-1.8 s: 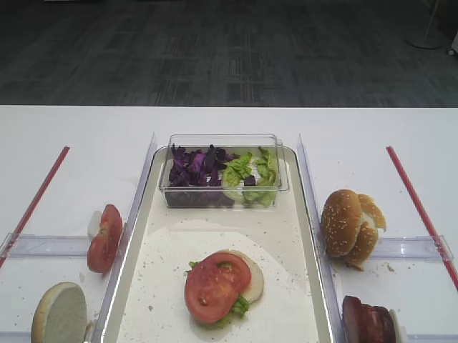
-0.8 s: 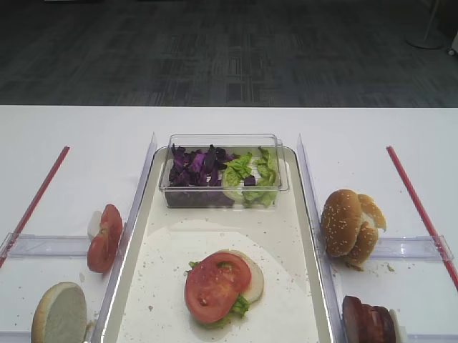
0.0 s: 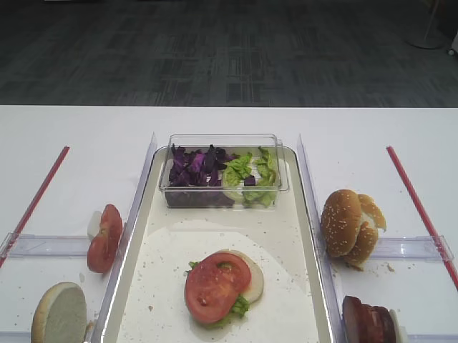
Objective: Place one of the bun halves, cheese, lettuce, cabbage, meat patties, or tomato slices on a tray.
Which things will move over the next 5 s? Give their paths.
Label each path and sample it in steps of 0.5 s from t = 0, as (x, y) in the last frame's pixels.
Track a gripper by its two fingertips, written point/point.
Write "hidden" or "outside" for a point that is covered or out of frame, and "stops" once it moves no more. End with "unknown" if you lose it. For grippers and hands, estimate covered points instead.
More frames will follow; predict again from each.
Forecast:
robot's right gripper: outside outside outside outside outside outside (456, 299)/outside (419, 339)/outside outside/(433, 338) outside/(400, 339) (320, 333)/(381, 325)

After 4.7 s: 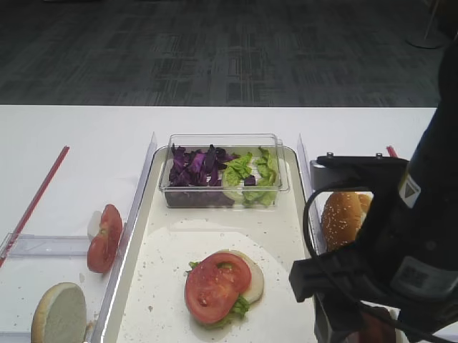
robot's right gripper: (329, 341)/(393, 333) (318, 330)/(377, 321) (314, 327)/(362, 320) (317, 327)/(364, 319) (318, 320)/(365, 312) (317, 317)/(364, 309) (313, 324)/(360, 318) (313, 325)/(359, 319) (323, 332)/(360, 326) (336, 329)/(360, 325) (344, 327)/(356, 324)

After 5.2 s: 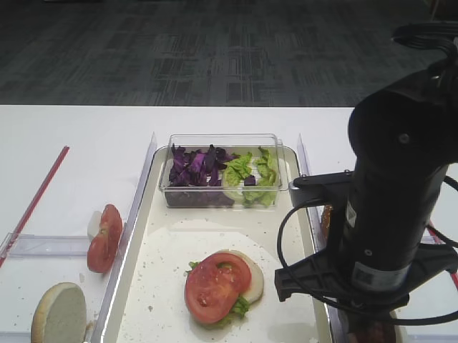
round meat patty slice: (359, 324) (359, 322) (358, 312) (358, 303) (346, 288) (298, 258) (247, 235) (219, 227) (211, 230) (211, 243) (213, 259)
robot's right gripper: (345, 326)/(357, 324) (346, 321)/(358, 319) (347, 303)/(359, 301) (346, 288)/(359, 286) (329, 282)/(340, 279) (289, 248)/(299, 247) (248, 219)/(256, 222) (232, 207)/(237, 212) (226, 215)/(230, 220) (226, 237)/(230, 243) (226, 251)/(231, 256)

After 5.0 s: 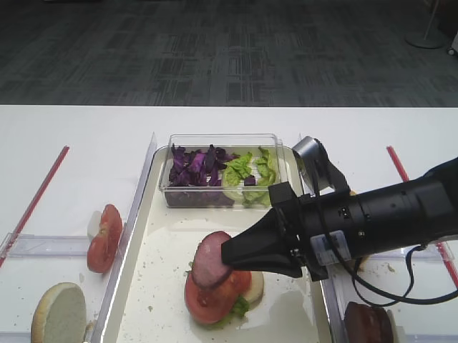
round meat patty slice: (213, 260) (214, 256) (217, 258) (217, 279) (216, 281) stops
robot's right gripper: (226, 250)/(230, 255) (225, 249)/(229, 253) (229, 251)/(234, 256) (229, 273)/(233, 278) (228, 274)/(233, 278) (225, 269)/(236, 281) (221, 264)/(239, 285) (221, 262)/(239, 282) (222, 254)/(241, 275) stops

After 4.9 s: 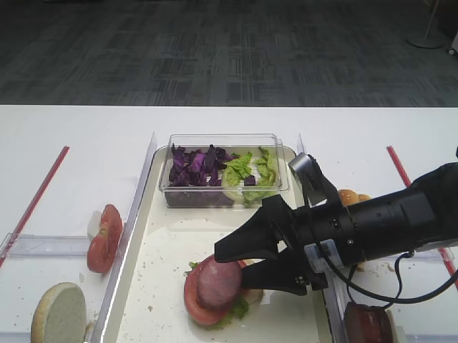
robot's right gripper: (222, 254)/(240, 275) (222, 254)/(240, 275) (222, 255)/(241, 276) (227, 241)/(249, 260) (248, 218)/(277, 228) (297, 201)/(328, 196) (359, 205)/(390, 190) (368, 203)/(402, 191) (409, 187)/(447, 178) outside outside

